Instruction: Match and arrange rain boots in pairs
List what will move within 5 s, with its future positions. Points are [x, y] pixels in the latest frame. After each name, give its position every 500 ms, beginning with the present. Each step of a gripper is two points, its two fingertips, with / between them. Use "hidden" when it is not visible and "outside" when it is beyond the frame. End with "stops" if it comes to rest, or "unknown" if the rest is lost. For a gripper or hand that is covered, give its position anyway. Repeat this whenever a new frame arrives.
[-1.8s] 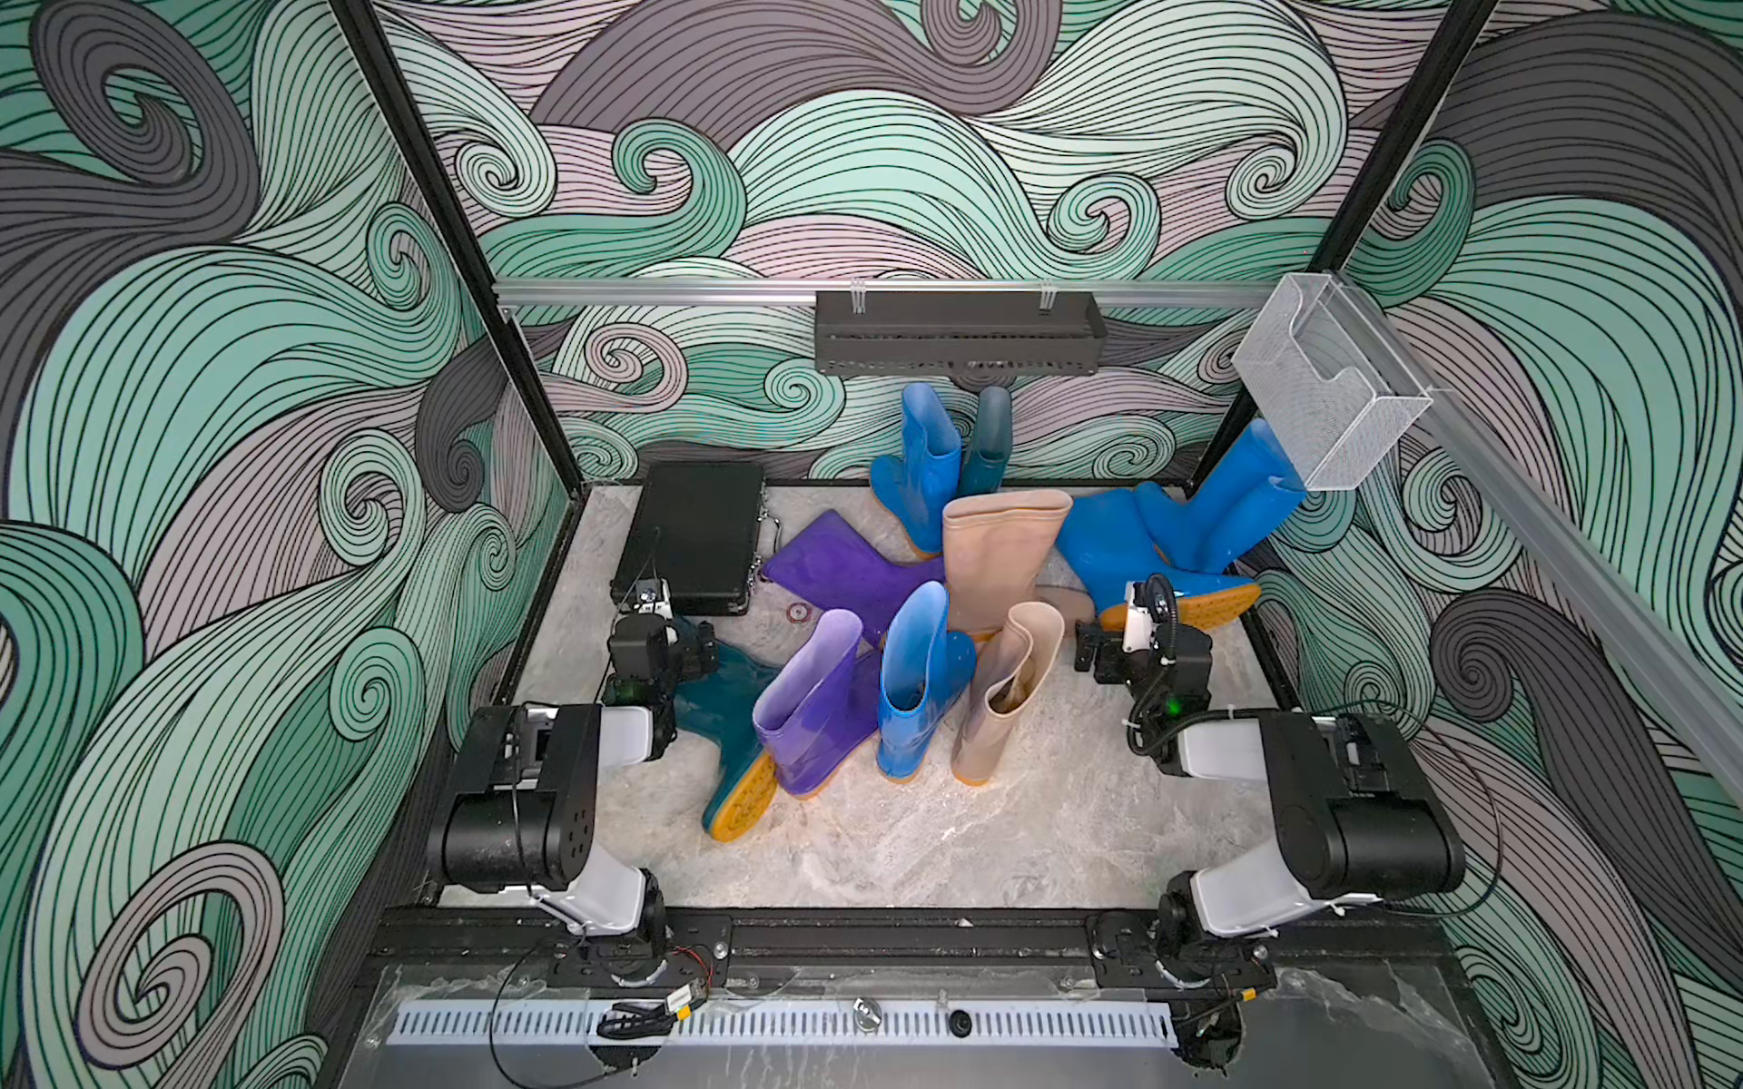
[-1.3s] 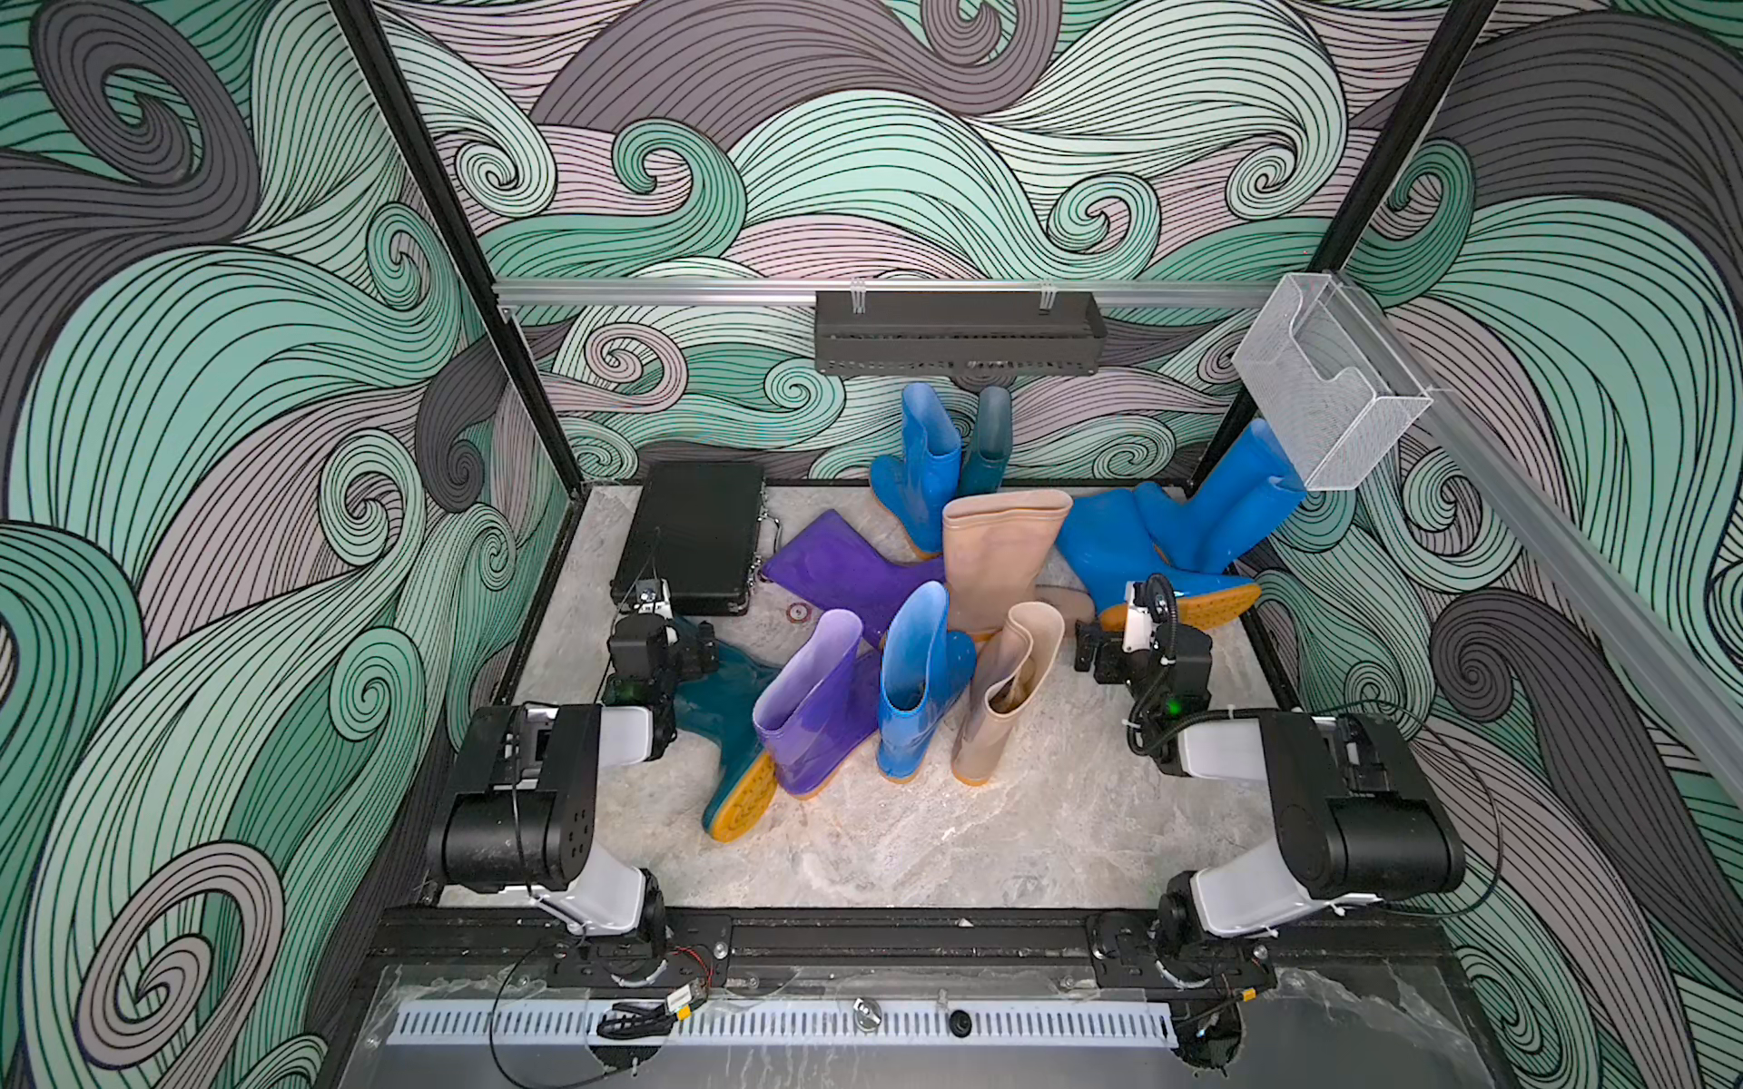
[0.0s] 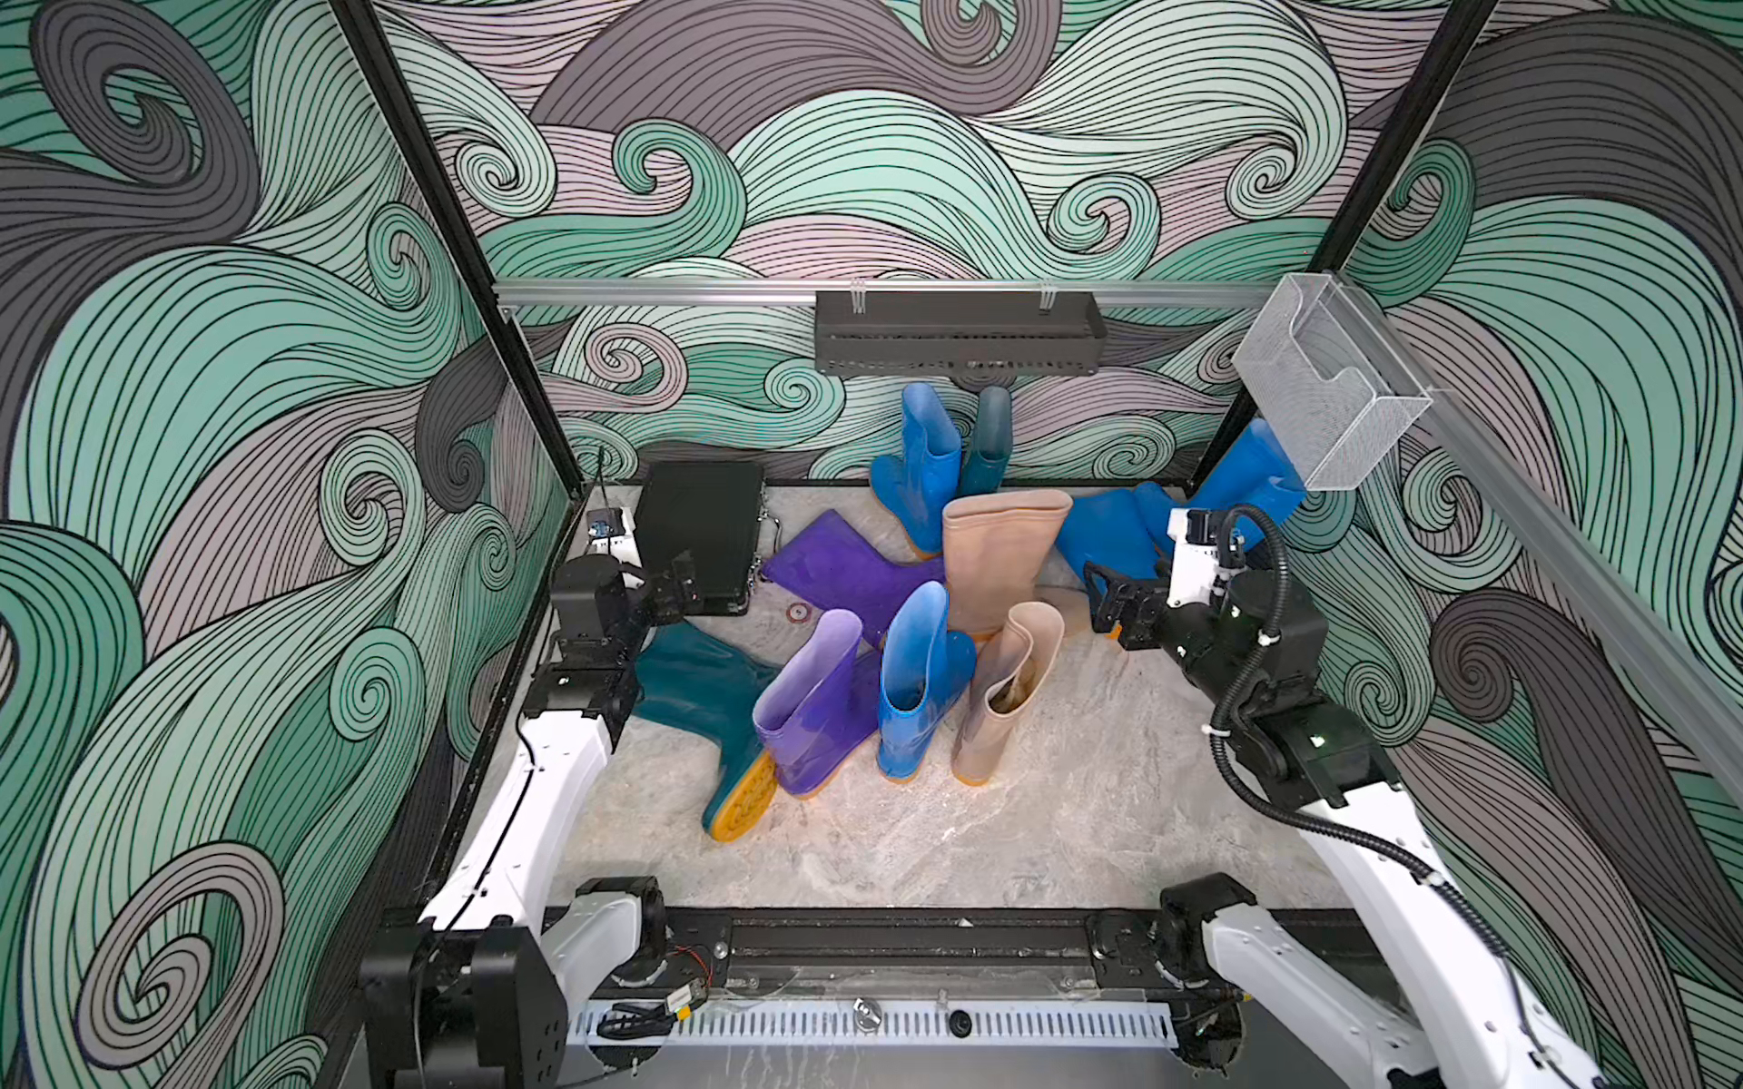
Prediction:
beige rain boot: [1008, 692] [1004, 695] [1019, 700] [1081, 705] [1122, 708] [1122, 711] [1117, 708] [1136, 709] [1163, 711] [1138, 702] [1121, 696]
robot's left gripper: [618, 567]/[688, 556] [650, 571]/[717, 565] [653, 573]/[720, 566] [653, 573]/[720, 565] [654, 573]/[721, 565] [662, 569]/[729, 562] [671, 564]/[738, 558] [703, 538]/[773, 547] [852, 469]/[906, 504] [943, 466]/[983, 499] [975, 519]/[997, 540]
robot's right gripper: [1087, 566]/[1153, 564] [988, 632]/[1056, 625] [1067, 648]/[1069, 648] [1114, 643]/[1116, 643] [1145, 642]/[1146, 641] [1139, 640]/[1186, 631] [1144, 643]/[1231, 633] [1162, 655]/[1165, 655] [1187, 662]/[1191, 662] [1164, 654]/[1167, 654] [1146, 646]/[1149, 647]

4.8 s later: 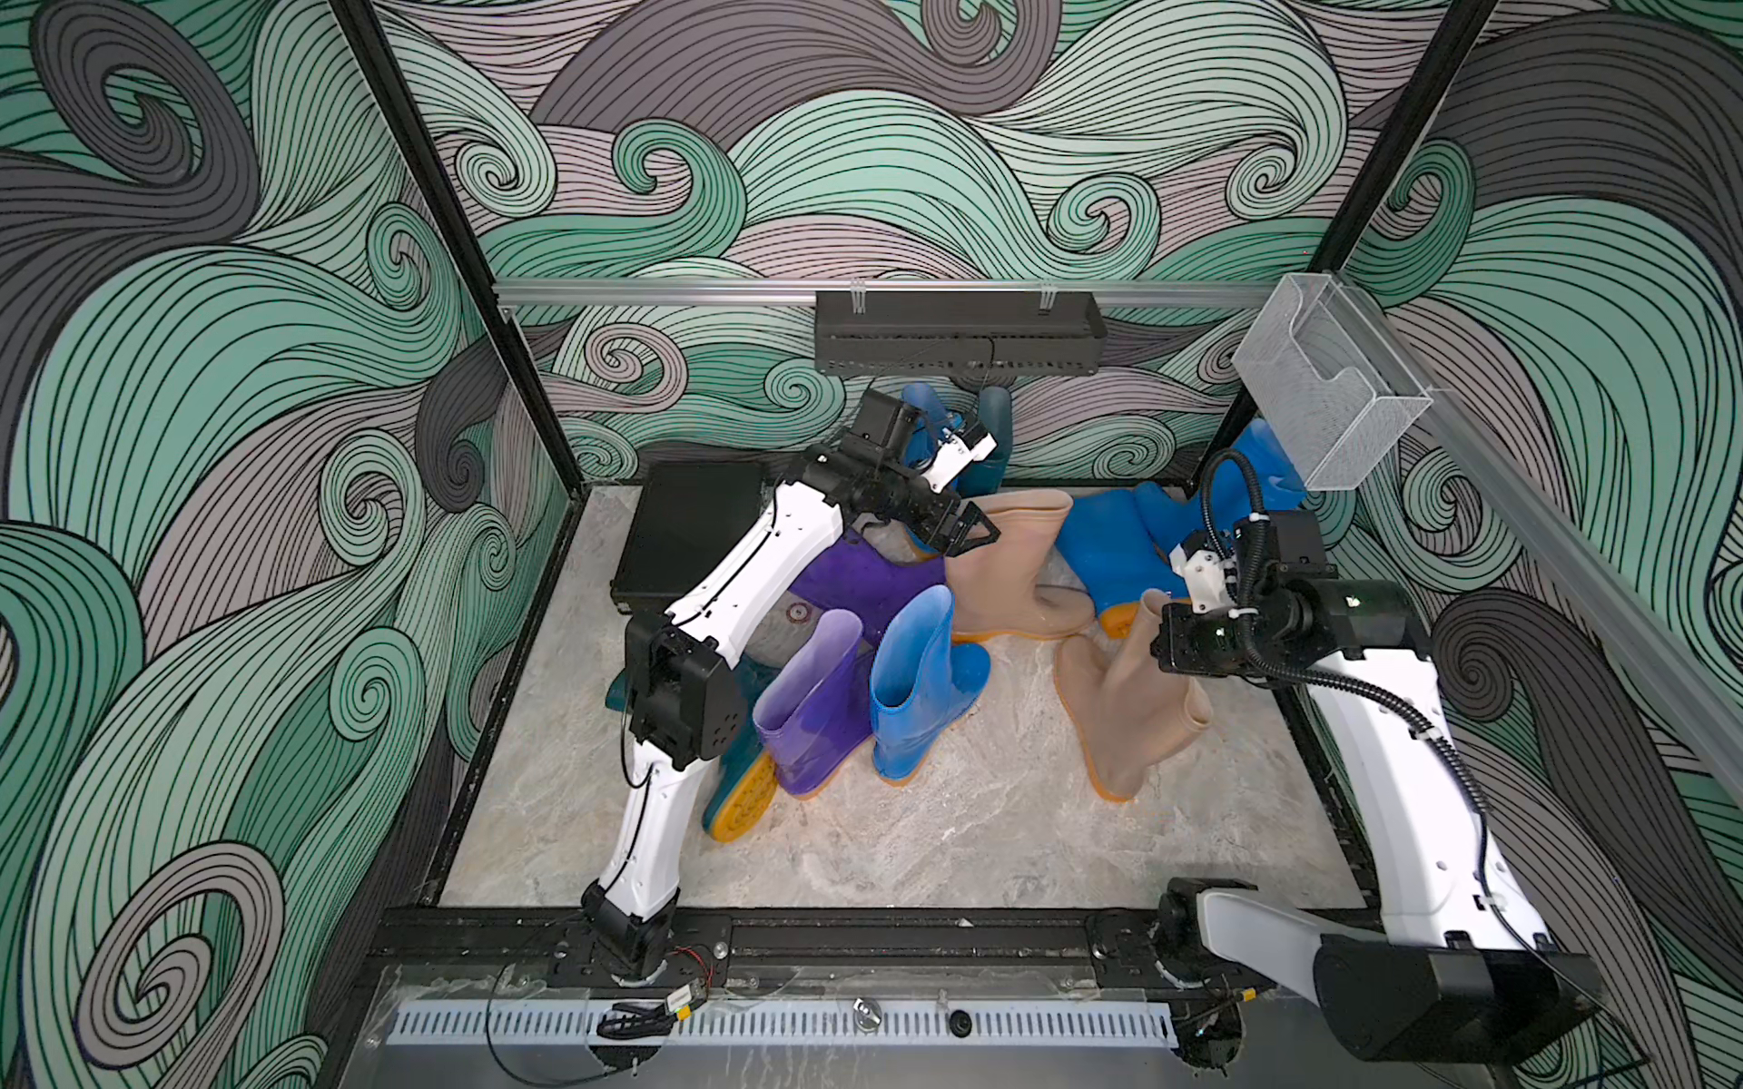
beige rain boot: [1130, 700] [1108, 692] [1117, 648] [1140, 680] [1098, 634] [1098, 609] [1095, 596] [1095, 602] [1098, 604] [1084, 610] [1084, 610]
beige rain boot: [1005, 569] [1016, 574] [1019, 544] [1001, 525] [1013, 542] [1020, 542] [1035, 550] [1038, 583] [1029, 599] [997, 602] [991, 599]
robot's left gripper: [961, 504]/[996, 535] [998, 535]/[999, 536] [1013, 497]/[1015, 497] [1009, 461]/[1011, 461] [1028, 498]/[1030, 499] [1059, 506]/[1061, 506] [1089, 516]/[1091, 516] [1085, 545]/[1086, 545] [1057, 564]/[1114, 571] [997, 507]/[1060, 526] [876, 534]/[937, 533]
robot's right gripper: [1154, 650]/[1156, 651] [1137, 637]/[1139, 637] [1148, 591]/[1151, 592] [1182, 639]/[1185, 640] [1127, 577]/[1130, 578] [1121, 540]/[1124, 540] [1103, 519]/[1155, 536] [1088, 523]/[1141, 556] [1066, 532]/[1119, 561] [1048, 546]/[1112, 559] [1049, 549]/[1115, 558]

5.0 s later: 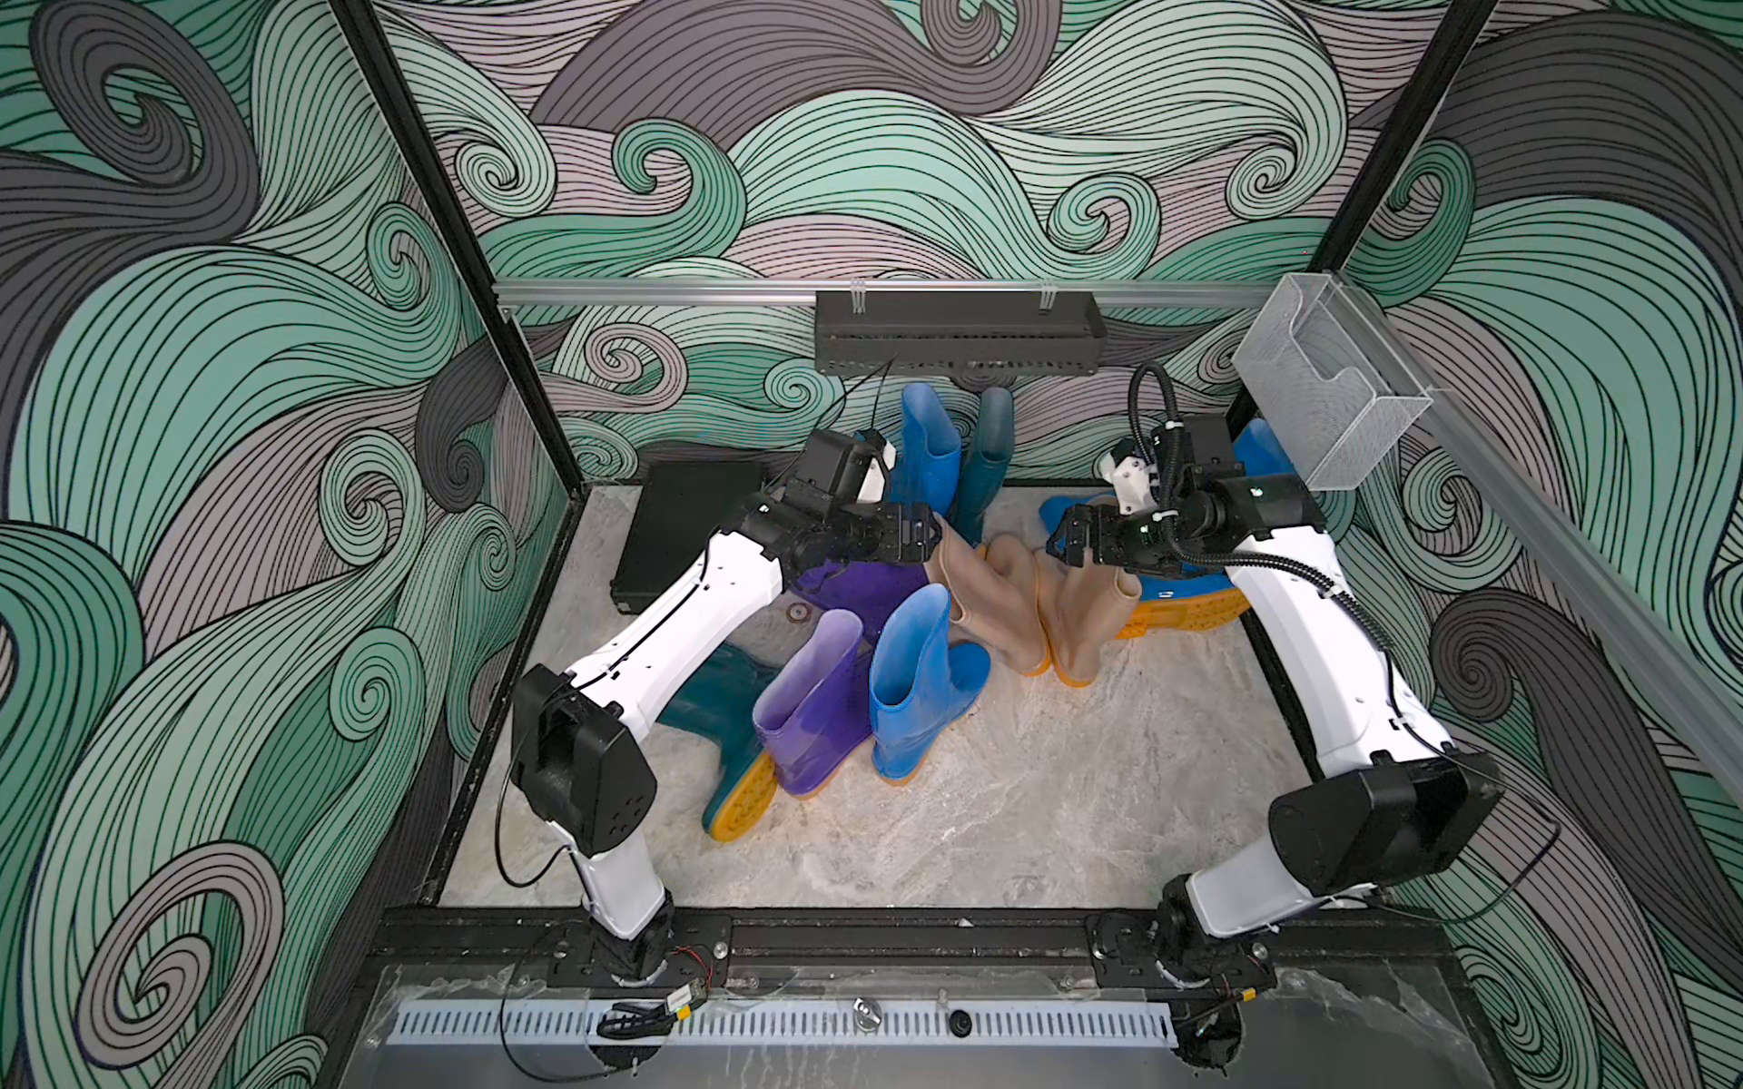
beige rain boot: [991, 599] [999, 604] [1011, 595] [1019, 589] [1022, 591] [1025, 590] stops
robot's left gripper: [876, 534]/[937, 533] [976, 566]/[1025, 559] [1027, 559]/[1074, 558] [1032, 534]/[1077, 524] [1054, 532]/[1098, 515] [1045, 534]/[1092, 516] [925, 460]/[983, 454] [837, 542]/[896, 543] [777, 580]/[836, 569] [792, 608]/[841, 583] [825, 570]/[827, 569]
robot's right gripper: [1049, 549]/[1115, 558] [1063, 540]/[1127, 553] [1079, 531]/[1137, 551] [1062, 568]/[1120, 574] [1036, 571]/[1097, 574] [1067, 570]/[1090, 574] [1058, 552]/[1061, 552] [1086, 567]/[1089, 567] [1097, 572]/[1099, 573] stops

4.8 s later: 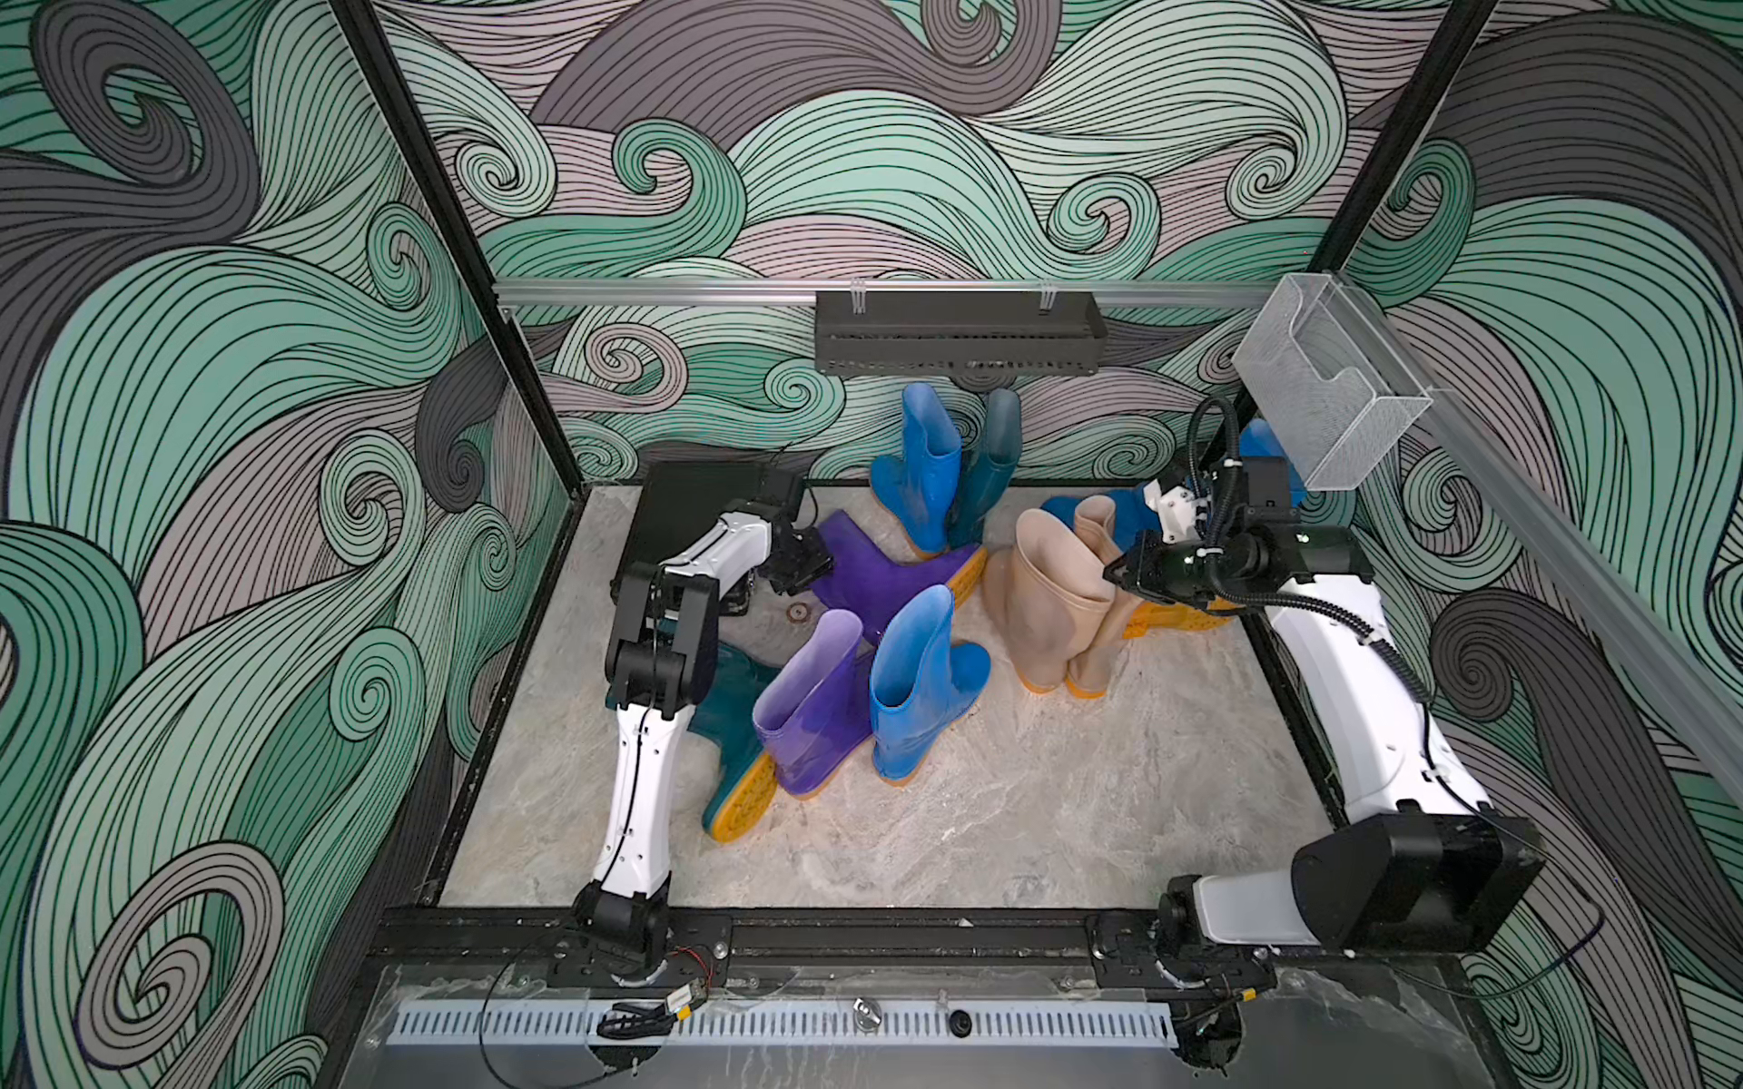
beige rain boot: [1100, 602] [1073, 596] [1065, 592] [1074, 589] stops
beige rain boot: [1046, 599] [1023, 589] [1013, 585] stops
dark purple rain boot: [877, 574] [838, 543] [814, 541] [810, 550] [816, 556] [821, 560] stops
blue rain boot with orange sole: [1149, 566] [1149, 566] [1149, 566] [1149, 566] [1149, 566] [1149, 568] [1148, 572] [1147, 574] [1149, 576] [1165, 610] [1173, 631]
robot's left gripper: [816, 586]/[834, 573] [816, 514]/[817, 514] [763, 518]/[765, 518] [749, 544]/[783, 527] [741, 539]/[790, 521] [732, 535]/[787, 519] [737, 525]/[794, 514] [751, 526]/[808, 519] [754, 517]/[812, 512] stops
robot's right gripper: [1106, 574]/[1109, 575] [1075, 563]/[1077, 564] [1062, 560]/[1064, 561] [1091, 537]/[1162, 538] [1204, 584]/[1288, 609] [1126, 587]/[1195, 594] [1095, 562]/[1157, 561] [1102, 568]/[1116, 567] [1082, 576]/[1129, 572] [1095, 615]/[1155, 613] [1111, 632]/[1176, 628]

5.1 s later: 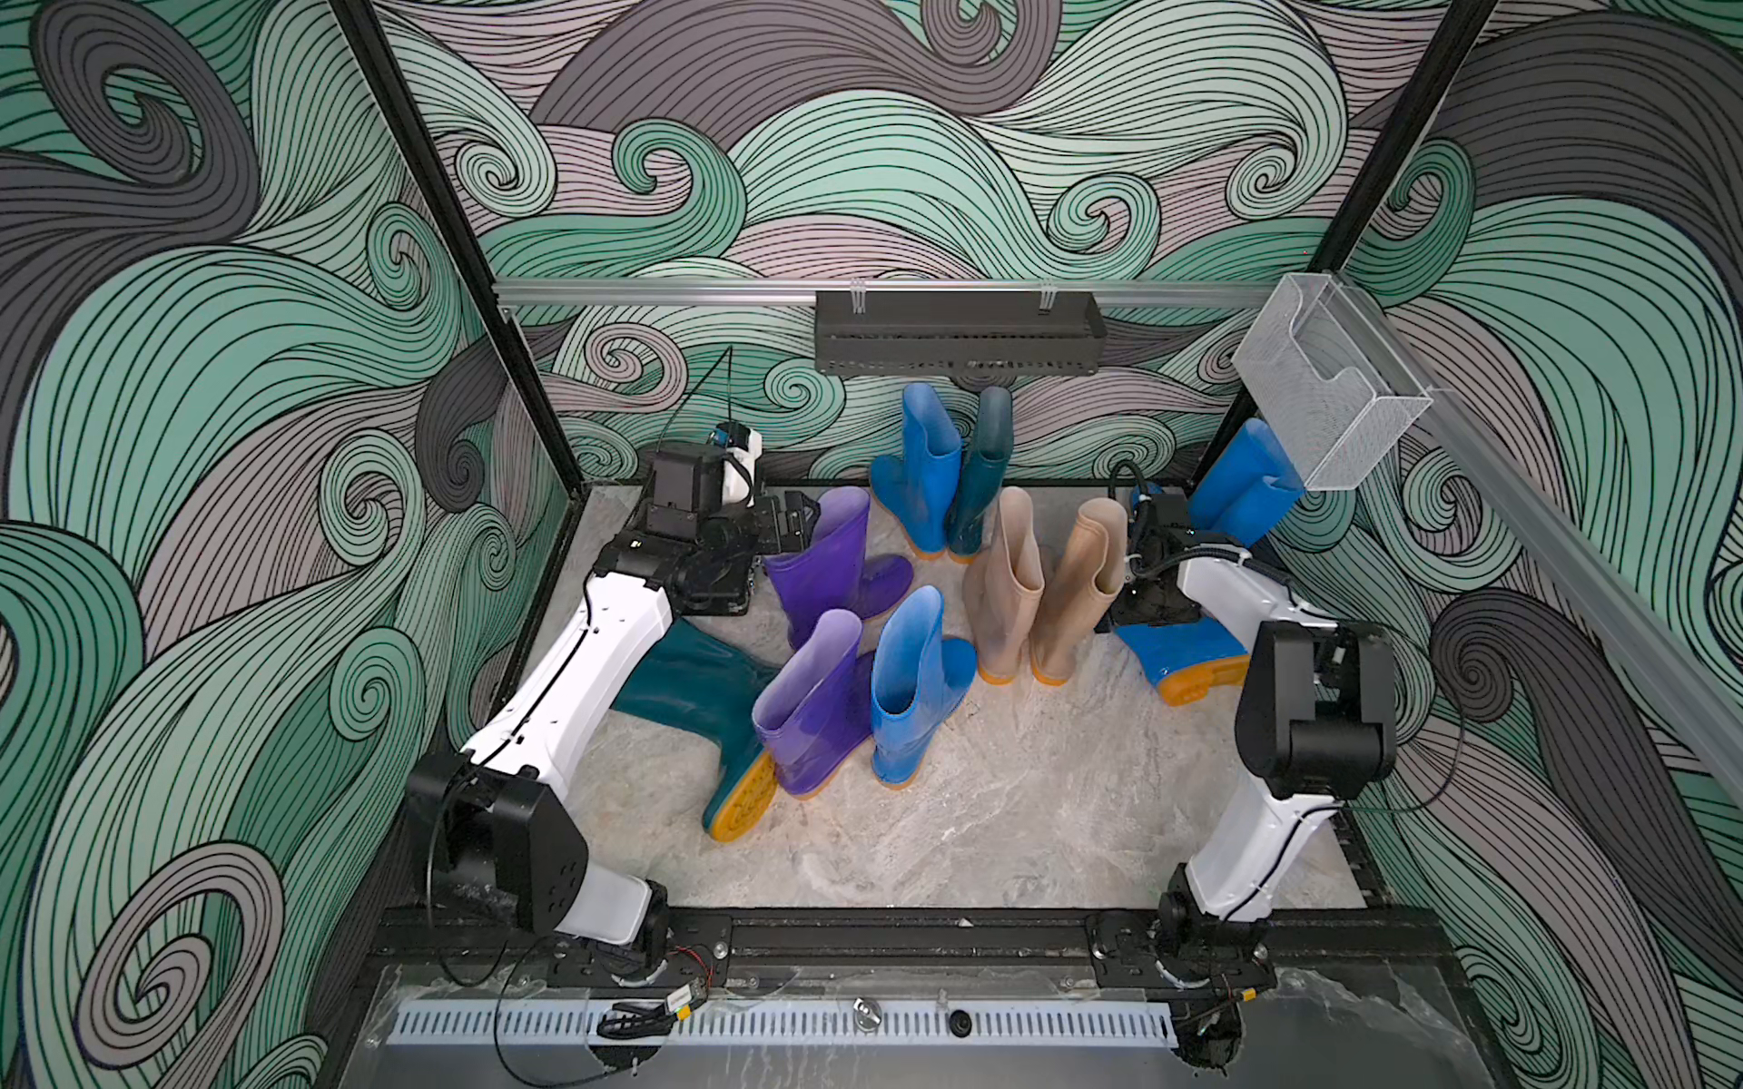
blue rain boot with orange sole: [1174, 634] [1178, 630] [1171, 594] [1166, 596] [1157, 566] [1172, 594] [1187, 616] [1190, 610] [1185, 603] [1161, 594] [1138, 582]
robot's left gripper: [761, 513]/[819, 510] [761, 509]/[819, 507] [759, 500]/[817, 498] [771, 506]/[829, 506] [775, 517]/[833, 517] [776, 515]/[834, 517] [777, 513]/[834, 516] [778, 516]/[836, 520] [796, 518]/[849, 524] [814, 507]/[866, 511] [823, 495]/[876, 497]
robot's right gripper: [1098, 624]/[1162, 616] [1123, 621]/[1132, 619] [1163, 593]/[1165, 592] [1169, 614]/[1171, 614] [1169, 577]/[1172, 577] [1185, 653]/[1187, 654] [1178, 653]/[1246, 677] [1208, 645]/[1284, 675] [1202, 628]/[1272, 648] [1173, 607]/[1176, 608] [1132, 594]/[1135, 595]

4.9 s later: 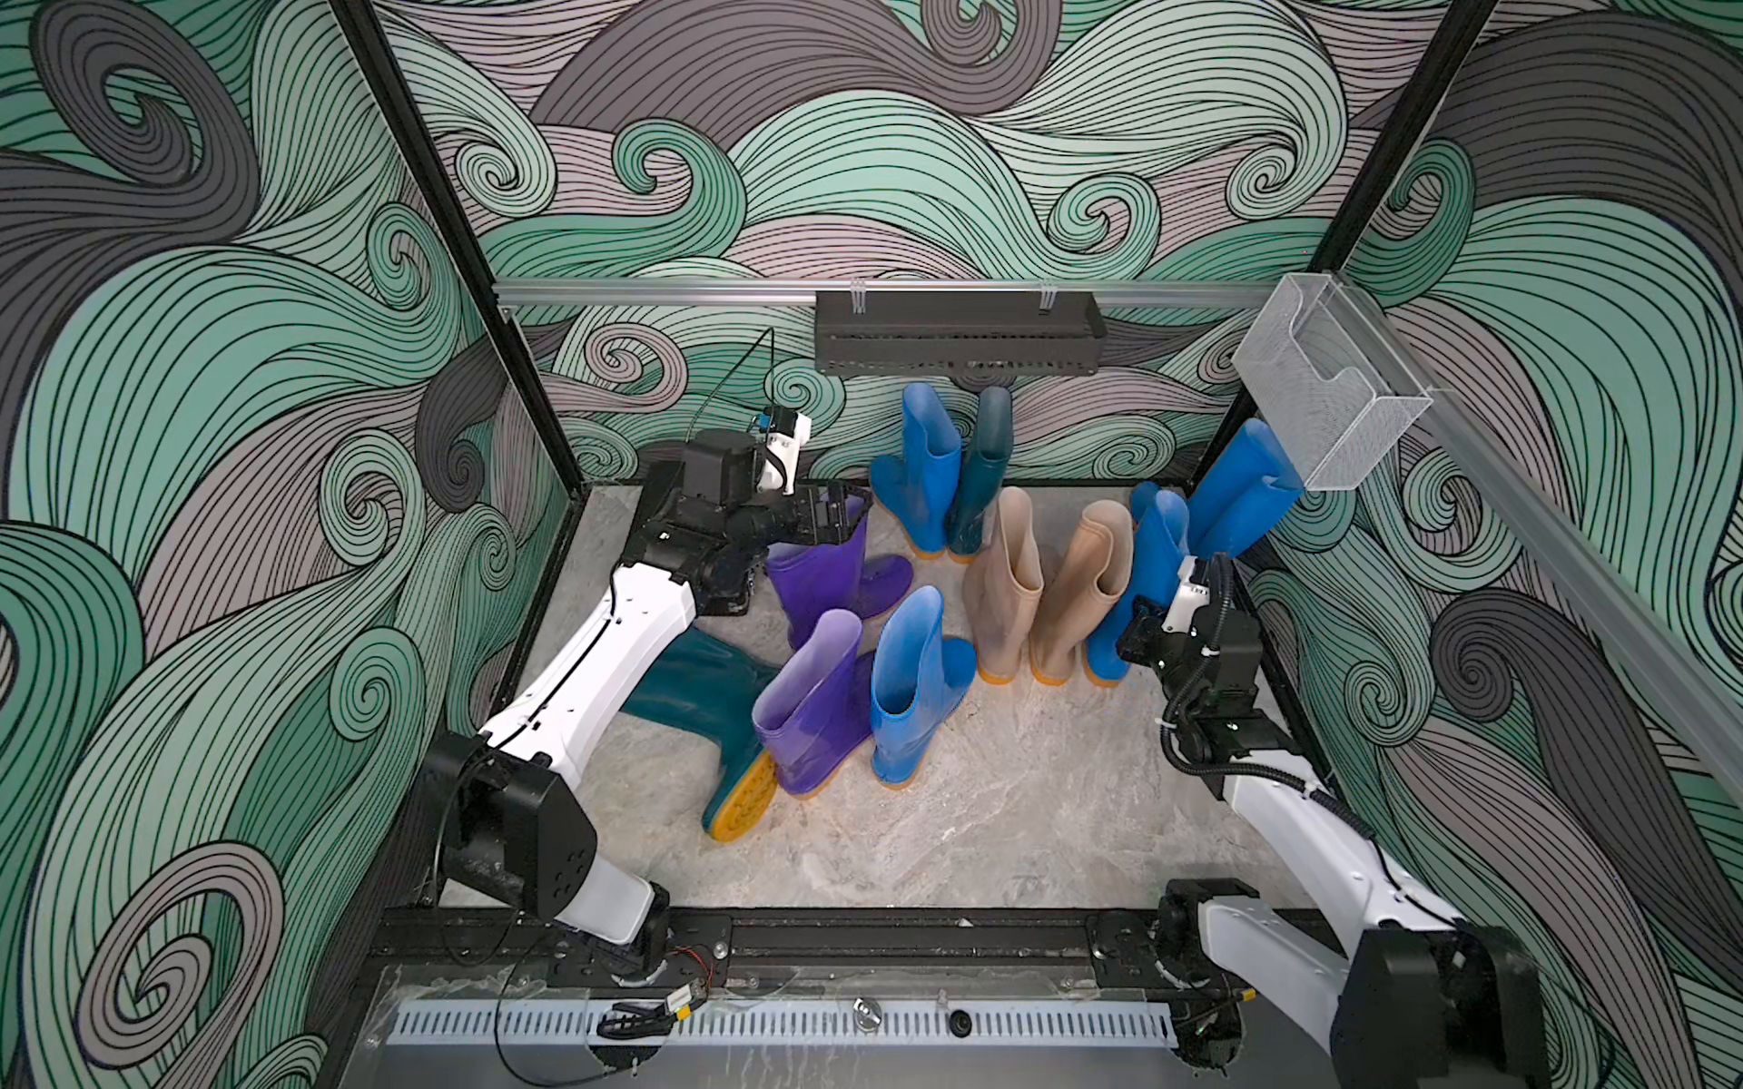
blue rain boot with orange sole: [1226, 506] [1226, 506] [1226, 506] [1226, 506] [1222, 506] [1214, 522] [1237, 583] [1238, 604] [1217, 589] [1202, 578] [1204, 583]
robot's left gripper: [818, 497]/[871, 500] [832, 497]/[886, 500] [833, 501]/[887, 509] [839, 486]/[892, 503] [848, 476]/[899, 499] [842, 484]/[894, 506] [834, 500]/[887, 523] [834, 508]/[887, 532] [835, 508]/[887, 534] [863, 497]/[915, 524] [925, 470]/[990, 487]
robot's right gripper: [1138, 600]/[1141, 601] [1118, 572]/[1183, 588] [1195, 528]/[1278, 544] [1219, 537]/[1293, 563] [1211, 508]/[1278, 529] [1227, 514]/[1230, 515] [1283, 588]/[1286, 589] [1258, 613]/[1261, 614] [1232, 605]/[1234, 606] [1179, 583]/[1185, 585] [1224, 555]/[1298, 579]

